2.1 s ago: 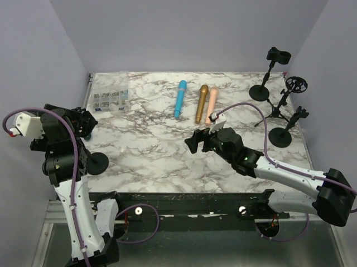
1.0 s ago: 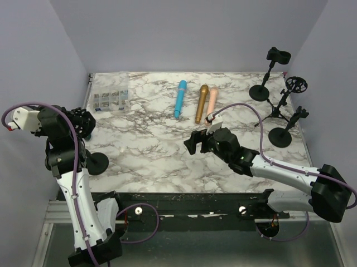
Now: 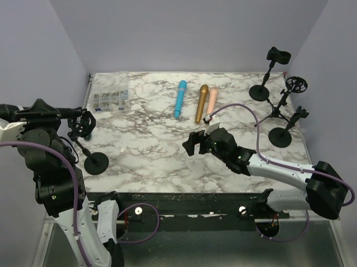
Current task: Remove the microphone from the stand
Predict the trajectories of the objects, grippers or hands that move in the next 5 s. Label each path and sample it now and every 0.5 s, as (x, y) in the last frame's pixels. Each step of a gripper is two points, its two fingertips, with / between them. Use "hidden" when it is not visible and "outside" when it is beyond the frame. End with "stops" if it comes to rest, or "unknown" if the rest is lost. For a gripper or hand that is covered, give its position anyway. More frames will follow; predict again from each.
black microphone: (32, 113) (113, 85) (164, 109) (171, 118) (172, 116) (175, 107) (183, 103) (192, 100) (192, 100) (191, 102) (190, 102)
robot's left gripper: (33, 108)/(37, 100) (131, 79)/(138, 78) (169, 113)/(174, 113) (178, 119)/(182, 119) (178, 119)/(183, 119) (163, 112)/(178, 115) (148, 104)/(166, 109) stops
robot's right gripper: (184, 143)/(200, 137) (181, 143)/(196, 138) (175, 141)/(187, 134) (166, 137)/(171, 135) (167, 135)/(172, 134) (169, 128)/(175, 128) (183, 112)/(189, 113) (187, 111)/(192, 112) stops

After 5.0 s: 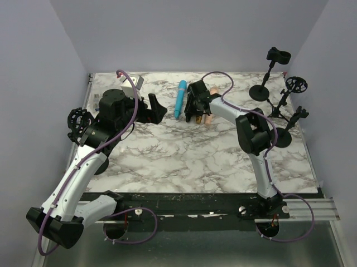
robot's left gripper: (148, 105)/(166, 109) (148, 105)/(166, 109) (149, 106)/(167, 110) (145, 109)/(163, 113) (116, 116)/(139, 116) (78, 131)/(104, 123) (64, 151)/(88, 136) (62, 154)/(77, 132) (58, 153)/(65, 129) (68, 150)/(73, 128) (65, 152)/(70, 130)
robot's right gripper: (186, 112)/(193, 114) (184, 111)/(193, 113) (187, 111)/(201, 113) (186, 140)/(197, 138) (186, 143)/(195, 140) (186, 144)/(195, 141) stops

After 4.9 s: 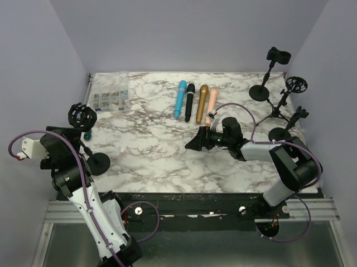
robot's left gripper: (66, 151)/(70, 129) (62, 152)/(66, 130) (65, 148)/(69, 129) (68, 149)/(69, 130) (70, 150)/(68, 131) (71, 154)/(70, 132) (66, 162)/(73, 138) (59, 154)/(70, 131) (60, 138)/(79, 120) (74, 131)/(97, 120) (80, 129)/(102, 119)
robot's right gripper: (186, 146)/(194, 144) (186, 146)/(194, 144) (186, 146)/(194, 144) (186, 146)/(194, 144) (186, 146)/(194, 144) (186, 146)/(194, 144) (186, 146)/(194, 144) (180, 152)/(188, 148) (139, 157)/(145, 146) (97, 153)/(103, 137) (87, 159)/(93, 145)

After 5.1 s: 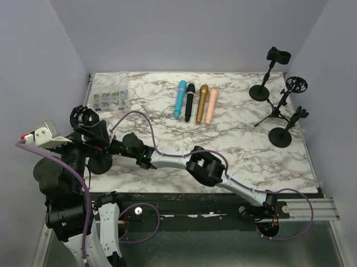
black round-base stand with shock mount: (90, 140) (97, 137) (114, 135) (156, 132) (182, 135) (183, 135) (183, 135) (184, 134) (184, 135) (182, 137) (182, 138)
robot's left gripper: (81, 129)/(103, 119) (81, 128)/(103, 118) (82, 129)/(104, 120) (104, 126)/(121, 122) (151, 120)/(161, 119) (164, 118)/(173, 119) (167, 121)/(174, 121) (166, 125)/(174, 126) (165, 120)/(174, 121) (166, 121)/(176, 122) (164, 123)/(176, 124)
robot's right gripper: (88, 156)/(94, 143) (88, 149)/(90, 145) (107, 148)/(108, 144) (154, 139)/(157, 136) (173, 142)/(176, 140) (172, 150)/(186, 138) (175, 149)/(190, 137) stops

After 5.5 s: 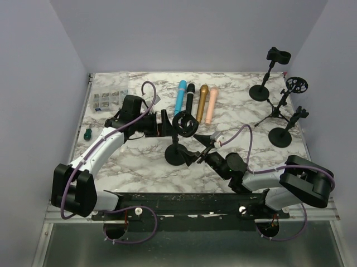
black round-base stand with shock mount: (181, 139) (181, 138) (183, 139) (197, 139) (228, 139) (266, 141) (293, 150) (301, 154) (303, 152) stops
robot's left gripper: (163, 134)/(176, 133) (154, 109)/(171, 112) (139, 112)/(158, 116) (137, 109)/(156, 113) (137, 109)/(157, 113) (139, 109)/(158, 113) (143, 110)/(161, 115) (147, 111)/(165, 117) (147, 111)/(166, 117) (148, 112)/(166, 118) (150, 113)/(168, 119)
robot's right gripper: (179, 147)/(193, 135) (176, 150)/(190, 138) (171, 145)/(184, 138) (173, 139)/(178, 137) (208, 134)/(214, 134) (251, 131)/(257, 133) (286, 140)/(291, 145) (300, 145)/(304, 151) (303, 135)/(305, 141) (301, 145)/(304, 150) (304, 146)/(307, 151)

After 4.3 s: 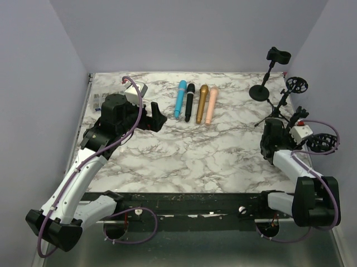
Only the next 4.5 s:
robot's left gripper: (148, 112)/(166, 118) (150, 113)/(168, 119) (150, 113)/(168, 119) (151, 113)/(169, 120) (151, 113)/(169, 120) (151, 113)/(169, 120) (151, 113)/(169, 120) (151, 114)/(169, 121) (137, 122)/(154, 133) (78, 141)/(100, 156)
robot's right gripper: (300, 143)/(303, 148) (304, 146)/(307, 151) (294, 141)/(305, 155) (282, 139)/(295, 155) (282, 142)/(292, 161) (276, 141)/(286, 160) (250, 140)/(262, 154) (205, 145)/(220, 148) (208, 129)/(222, 127) (274, 115)/(290, 117)

